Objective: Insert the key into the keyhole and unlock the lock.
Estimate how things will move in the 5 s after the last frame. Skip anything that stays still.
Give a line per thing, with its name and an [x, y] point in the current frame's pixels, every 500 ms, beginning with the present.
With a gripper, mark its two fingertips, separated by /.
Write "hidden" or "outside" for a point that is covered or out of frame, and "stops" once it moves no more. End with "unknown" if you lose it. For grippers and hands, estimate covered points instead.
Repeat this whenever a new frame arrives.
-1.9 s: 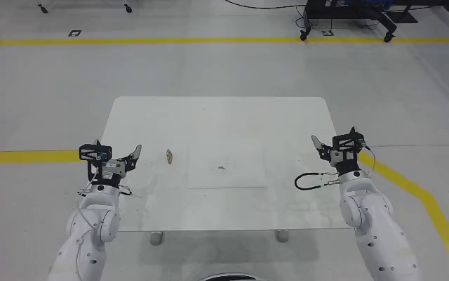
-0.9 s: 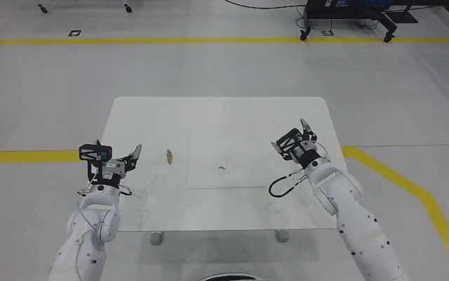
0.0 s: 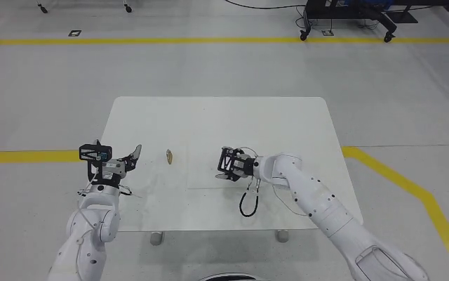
small silver key: hidden hidden hidden [240, 133] [237, 134] [225, 136] [219, 135] [214, 135] [210, 135] [207, 134] [206, 137]
robot's left gripper: [98, 142]/[144, 147] [98, 142]/[144, 147] [98, 142]/[144, 147] [98, 142]/[144, 147] [92, 141]/[140, 145] [151, 135]/[173, 152] [194, 136]/[200, 149] [207, 136]/[211, 142] [208, 135]/[210, 138] [205, 134]/[206, 134] [201, 132]/[201, 132]
robot's right gripper: [217, 180]/[226, 148] [218, 174]/[221, 159] [220, 161]/[220, 160] [227, 139]/[227, 139] [240, 130]/[240, 129] [222, 132]/[222, 132] [223, 127]/[223, 127] [216, 128]/[216, 128] [211, 130]/[211, 130] [212, 130]/[212, 130] [210, 139]/[212, 129]

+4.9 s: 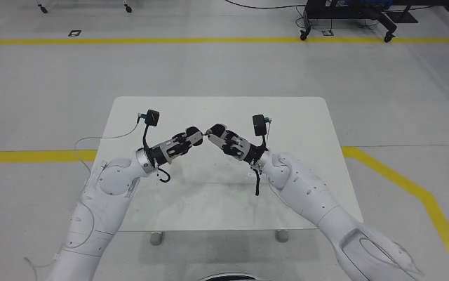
small silver key: [206, 134] [207, 146] [209, 148] [210, 150] [216, 141] [217, 138] [217, 138] [217, 138] [217, 138] [217, 138] [220, 128]
brass padlock: hidden hidden hidden hidden [169, 157] [169, 157] [170, 157] [173, 156] [184, 151] [195, 146] [195, 144]
robot's left gripper: [202, 132]/[202, 132] [204, 144]/[204, 145] [206, 145]/[206, 145] [206, 145]/[206, 145] [168, 127]/[184, 143] [145, 148]/[178, 169] [155, 148]/[177, 159] [169, 155]/[170, 155] [177, 143]/[177, 143] [191, 141]/[191, 141] [187, 139]/[187, 139]
robot's right gripper: [209, 137]/[211, 129] [210, 146]/[210, 139] [213, 151]/[212, 146] [211, 152]/[211, 152] [221, 141]/[221, 141] [221, 141]/[221, 141] [221, 141]/[221, 141] [221, 141]/[221, 141] [221, 141]/[221, 141] [221, 141]/[221, 141] [221, 135]/[221, 135]

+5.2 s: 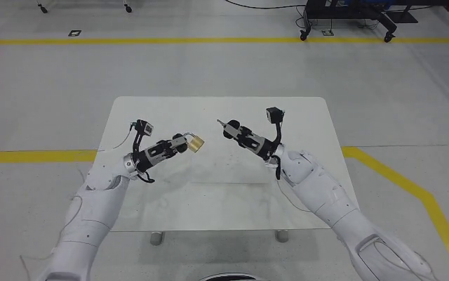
small silver key: [222, 123] [220, 119] [215, 115] [220, 112] [224, 128] [220, 137] [221, 143] [218, 148] stops
brass padlock: [194, 143] [195, 140] [199, 139] [199, 138] [199, 135] [199, 138] [202, 140] [208, 140] [211, 141] stops
robot's left gripper: [185, 138]/[185, 137] [187, 136]/[186, 136] [191, 135]/[191, 134] [191, 134]/[191, 134] [191, 131]/[191, 131] [191, 134]/[191, 133] [196, 136]/[195, 135] [201, 136]/[201, 135] stops
robot's right gripper: [224, 126]/[224, 126] [222, 122]/[222, 122] [218, 118]/[218, 117] [222, 115]/[223, 115] [227, 131]/[227, 131] [223, 136]/[223, 136] [227, 145]/[227, 144] [220, 151]/[220, 151] stops

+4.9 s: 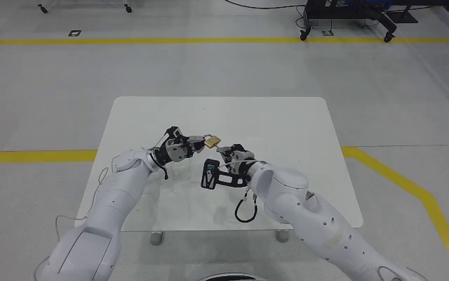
small silver key: [217, 148] [218, 146] [217, 146] [222, 143] [224, 140] [227, 139] [228, 143] [225, 150] [223, 152] stops
robot's right gripper: [221, 150]/[221, 149] [221, 148]/[221, 147] [220, 148]/[220, 148] [219, 146]/[219, 146] [224, 141]/[224, 141] [232, 134]/[232, 134] [228, 146]/[228, 146] [225, 151]/[225, 150] [222, 155]/[222, 155] stops

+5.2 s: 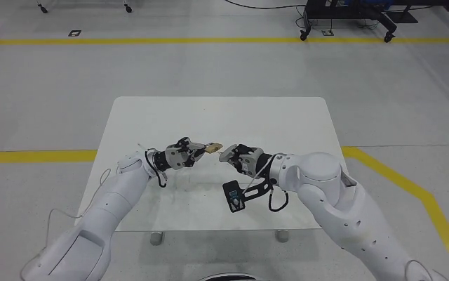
robot's right gripper: [222, 155]/[222, 154] [223, 153]/[223, 152] [224, 152]/[224, 151] [222, 154]/[222, 154] [222, 154]/[222, 154] [219, 154]/[219, 154] [219, 151]/[219, 151] [217, 151]/[217, 151] [218, 156]/[216, 145] [225, 153]/[225, 127] [221, 174]/[227, 123]

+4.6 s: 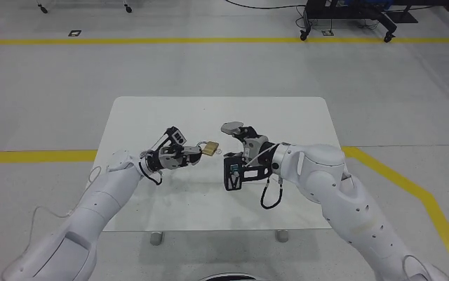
brass padlock: [208, 148] [207, 146] [206, 143] [206, 142] [206, 144] [206, 145] [206, 144] [207, 144] [211, 147] [219, 154] [226, 160]
robot's right gripper: [226, 158]/[226, 123] [219, 176]/[224, 128] [215, 161]/[215, 141] [216, 157]/[216, 141] [215, 151]/[215, 145] [213, 151]/[213, 151] [214, 148]/[214, 148] [215, 147]/[215, 146] [216, 147]/[216, 146] [220, 161]/[226, 125] [224, 165]/[234, 117]

